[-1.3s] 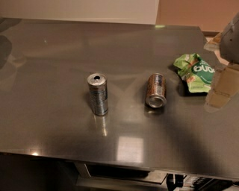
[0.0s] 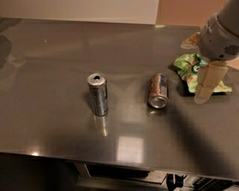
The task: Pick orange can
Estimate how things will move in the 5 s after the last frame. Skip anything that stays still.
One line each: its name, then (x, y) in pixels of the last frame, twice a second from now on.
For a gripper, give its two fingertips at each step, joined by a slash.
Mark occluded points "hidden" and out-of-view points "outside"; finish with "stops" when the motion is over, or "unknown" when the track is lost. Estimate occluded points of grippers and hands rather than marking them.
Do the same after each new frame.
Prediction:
orange can: (158, 91) (161, 91) (159, 91) (156, 91) (157, 91) (160, 91) (159, 90) (156, 86) (155, 74) (153, 62) (149, 53)
robot gripper: (181, 46)/(198, 103) (163, 48)/(193, 98) (148, 52)/(188, 95) (140, 60)/(185, 96) (135, 68)/(183, 97) (135, 78)/(178, 100) (139, 86)/(172, 99) (143, 87)/(168, 94) (141, 74)/(166, 84) (138, 60)/(163, 73) (133, 51)/(158, 65)

